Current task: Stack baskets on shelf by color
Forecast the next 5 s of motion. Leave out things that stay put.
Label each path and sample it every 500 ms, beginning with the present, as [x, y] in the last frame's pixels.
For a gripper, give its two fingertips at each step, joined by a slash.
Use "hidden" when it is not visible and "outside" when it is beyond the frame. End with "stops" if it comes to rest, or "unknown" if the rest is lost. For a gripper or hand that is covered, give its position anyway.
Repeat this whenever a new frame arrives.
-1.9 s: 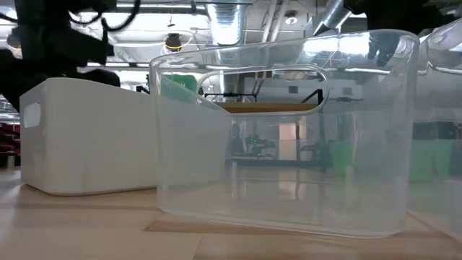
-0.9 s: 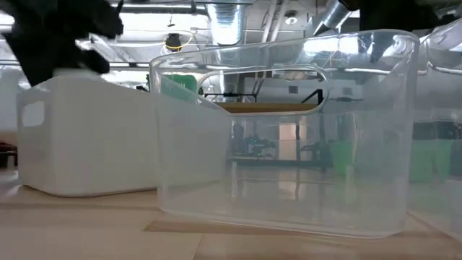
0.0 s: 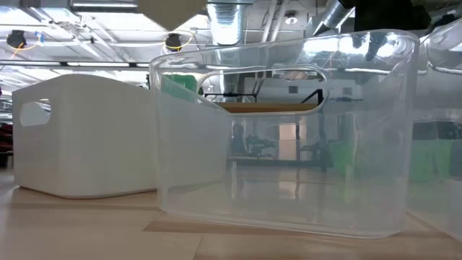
small white basket: [172, 3] [227, 12] [225, 66] [222, 75] [220, 82] stops
robot's left gripper: outside outside [231, 58]/[231, 58] [227, 72]/[227, 72] [223, 80]/[223, 80] [224, 80]/[223, 80] [233, 67]/[232, 68] [221, 20]/[220, 16] outside outside outside
robot's right gripper: [357, 50]/[369, 61] [356, 49]/[368, 60] [356, 49]/[368, 60] [351, 46]/[363, 58] [351, 46]/[364, 58] [351, 46]/[363, 58] [351, 46]/[364, 58] [352, 46]/[364, 58] [351, 45]/[363, 57] [345, 42]/[357, 55] [334, 61]/[349, 76]

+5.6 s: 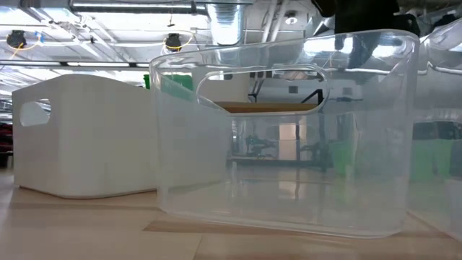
small white basket: hidden hidden hidden hidden [40, 2] [185, 2] [215, 11] [216, 48] [216, 55] stops
robot's left gripper: outside outside outside outside outside outside [219, 0]/[219, 0] [218, 51]/[218, 51] [218, 54]/[218, 54] stops
robot's right gripper: [339, 50]/[353, 68] [334, 45]/[349, 65] [334, 45]/[349, 65] [334, 44]/[348, 64] [336, 43]/[349, 63] [330, 46]/[342, 65] [317, 55]/[330, 71] [306, 62]/[321, 77] stops

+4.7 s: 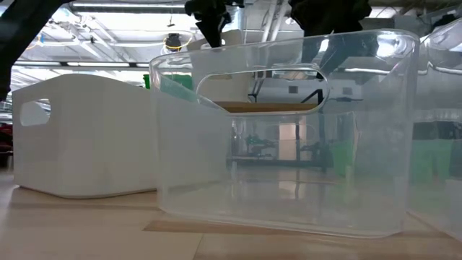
small white basket: [221, 84] [221, 84] [220, 84] [219, 84] [215, 84] [214, 84] stops
small white basket: [217, 56] [217, 57] [216, 59] [215, 61] [212, 64] [211, 64] [210, 47] [210, 45] [208, 50] [207, 55] [207, 59]
green mesh basket: [169, 88] [169, 88] [168, 88] [167, 88] [164, 88] [162, 88] stops
wooden shelf with black frame: [231, 129] [231, 129] [230, 129] [230, 129] [225, 129] [224, 129] [224, 129] [224, 129] [224, 129] [222, 129] [219, 129]
robot's left gripper: [219, 54]/[219, 54] [220, 55]/[220, 55] [218, 57]/[218, 57] [216, 61]/[216, 61] [214, 64]/[214, 64] [212, 60]/[212, 60] [211, 33]/[211, 33] [212, 42]/[212, 42] [211, 46]/[211, 46] [206, 55]/[206, 55] [206, 55]/[205, 55]

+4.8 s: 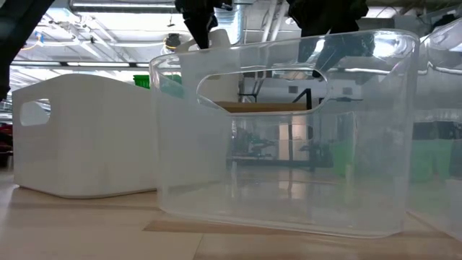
small white basket: [207, 57] [208, 63] [208, 65] [208, 65] [208, 65] [208, 67] [206, 75] stops
green mesh basket: [390, 159] [390, 159] [390, 159] [390, 159] [390, 159] [390, 159] [390, 159] [390, 159] [390, 159] [376, 159] [320, 158]
robot's left gripper: [206, 55]/[206, 55] [205, 56]/[204, 56] [208, 37]/[207, 37] [199, 21]/[200, 21] [195, 12]/[196, 13] [195, 13]/[196, 13] [194, 13]/[195, 13] outside outside [246, 6]/outside [248, 22]/[250, 17]
robot's right gripper: [300, 60]/[315, 76] [300, 60]/[315, 76] [269, 34]/[281, 49] [249, 22]/[259, 32] [235, 49]/[245, 58] [236, 76]/[247, 83] [256, 46]/[267, 54] [345, 43]/[353, 47] outside [417, 142]/[432, 138] [348, 91]/[360, 102]

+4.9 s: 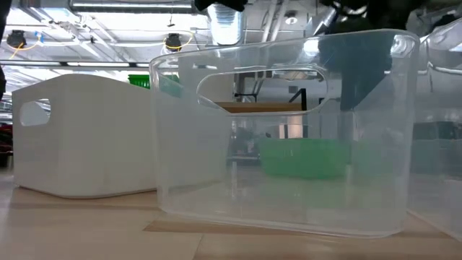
large white basket: [116, 137] [116, 137] [116, 137] [119, 136] [129, 133] [124, 137] stops
green mesh basket: [319, 158] [322, 158] [324, 159] [323, 159] [309, 151] [281, 103] [206, 18] [155, 18] [157, 63] stops
robot's left gripper: [244, 11]/[247, 6] [275, 61]/[275, 60] [285, 135]/[283, 137] [283, 144]/[280, 146] [268, 164]/[268, 164] [276, 103]/[276, 103] [196, 4]/[196, 4] [153, 24]/[153, 24] [152, 64]/[152, 64] [154, 64]/[154, 64] [148, 66]/[148, 66]
robot's right gripper: [343, 107]/[354, 117] [376, 22]/[388, 41] [387, 19]/[401, 39] [388, 11]/[402, 34] [383, 3]/[397, 28] [383, 4]/[396, 29] [383, 7]/[395, 31] [372, 13]/[384, 35] stops

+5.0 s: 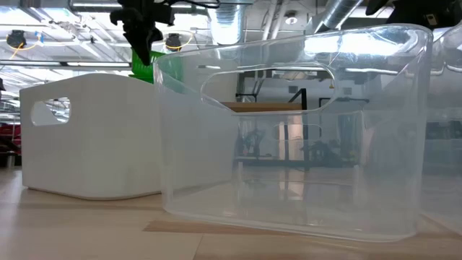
green mesh basket: [157, 66] [158, 66] [159, 66] [159, 69] [159, 72] [159, 76] [159, 76] [159, 82] [160, 87] stops
robot's left gripper: [148, 66]/[148, 66] [152, 65]/[152, 65] [154, 65]/[154, 65] [154, 66]/[152, 65] [155, 66]/[152, 66] [163, 52]/[164, 51] [158, 70]/[158, 72] [166, 44]/[168, 45] [181, 35]/[182, 35] [173, 37]/[166, 27] [116, 51]/[100, 30]
robot's right gripper: [369, 13]/[382, 36] [369, 13]/[382, 36] [369, 13]/[382, 36] [370, 13]/[383, 36] [370, 13]/[383, 35] [370, 13]/[383, 35] [370, 13]/[383, 36] [374, 12]/[386, 35] [374, 12]/[386, 35] [374, 12]/[386, 35] [296, 30]/[304, 52]

